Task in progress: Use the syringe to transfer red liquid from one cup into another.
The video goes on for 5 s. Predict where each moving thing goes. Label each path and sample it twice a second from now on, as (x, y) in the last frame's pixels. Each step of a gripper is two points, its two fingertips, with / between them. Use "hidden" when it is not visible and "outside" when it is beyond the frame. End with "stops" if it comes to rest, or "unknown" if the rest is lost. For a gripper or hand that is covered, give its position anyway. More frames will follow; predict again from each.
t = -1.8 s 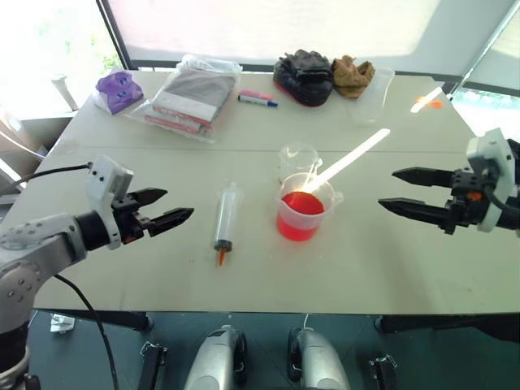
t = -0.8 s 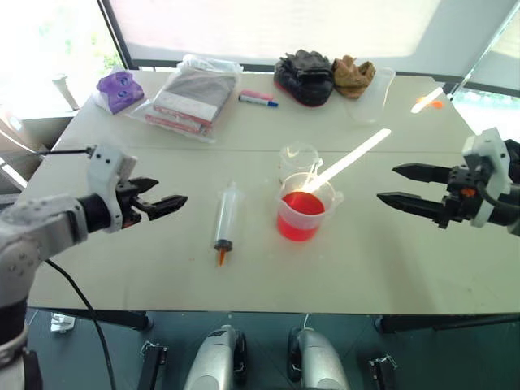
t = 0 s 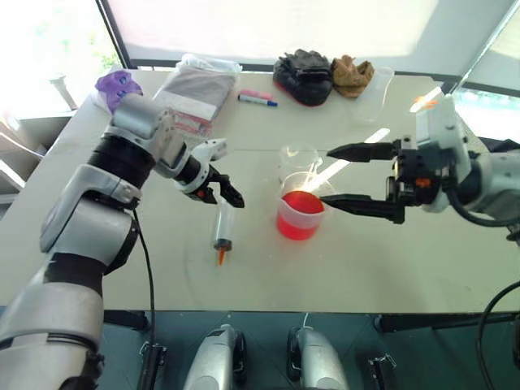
clear syringe with orange tip: (227, 220) (229, 219) (225, 218) (266, 76) (311, 91) (336, 129) (332, 146) (329, 156) (327, 159) (323, 165) (320, 166)
left gripper: (217, 204)/(244, 207) (222, 210)/(250, 215) (223, 207)/(240, 213) (267, 62)/(282, 77) (313, 78)/(328, 93) (338, 118)/(355, 132) (334, 133)/(349, 148) (330, 144)/(344, 158) (328, 146)/(342, 161) (325, 152)/(339, 168) (321, 153)/(335, 169)
right gripper: (326, 154)/(318, 198) (324, 157)/(312, 197) (327, 158)/(313, 197) (396, 76)/(365, 113) (411, 36)/(373, 78) (401, 32)/(365, 80) (396, 45)/(362, 92) (394, 58)/(360, 103) (388, 72)/(355, 114) (372, 80)/(342, 120) (348, 100)/(334, 119)

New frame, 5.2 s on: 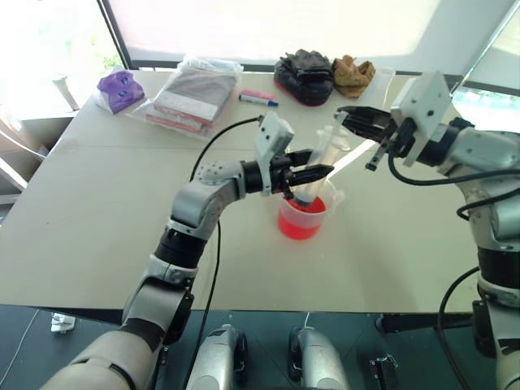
clear syringe with orange tip: (320, 165) (318, 163) (318, 163) (326, 160) (322, 146) (321, 79) (315, 103) (315, 106) (315, 110) (314, 113) (313, 114)
left gripper: (320, 152)/(334, 167) (317, 156)/(331, 172) (315, 159)/(329, 175) (322, 155)/(337, 172) (318, 141)/(334, 156) (318, 74)/(335, 85) (310, 97)/(326, 108) (311, 101)/(326, 111) (312, 104)/(326, 115) (311, 108)/(325, 118) (310, 108)/(324, 119)
right gripper: (337, 110)/(334, 116) (339, 106)/(334, 115) (343, 101)/(337, 112) (383, 77)/(356, 117) (411, 85)/(379, 123) (453, 33)/(410, 67) (393, 17)/(357, 54) (368, 27)/(345, 56) (344, 37)/(333, 58) (335, 49)/(329, 62) (326, 57)/(324, 64)

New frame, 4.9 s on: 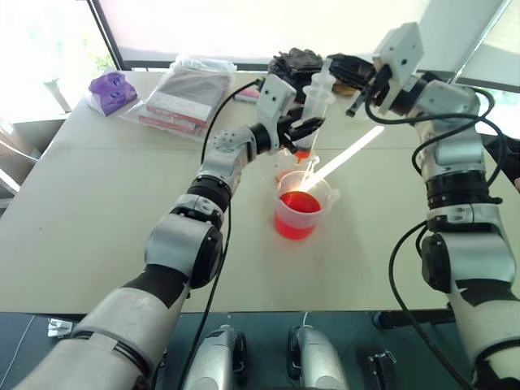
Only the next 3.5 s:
clear syringe with orange tip: (314, 114) (309, 113) (305, 113) (304, 111) (305, 99) (262, 108) (223, 175) (216, 213)
left gripper: (310, 109)/(325, 119) (307, 106)/(322, 117) (304, 103)/(319, 115) (303, 100)/(318, 112) (304, 87)/(319, 100) (263, 98)/(276, 107) (224, 162)/(236, 168) (215, 198)/(229, 203)
right gripper: (327, 57)/(325, 64) (323, 58)/(319, 66) (320, 59)/(316, 68) (326, 55)/(317, 69) (357, 40)/(331, 72) (361, 71)/(333, 118) (323, 139)/(312, 188) (305, 165)/(298, 212)

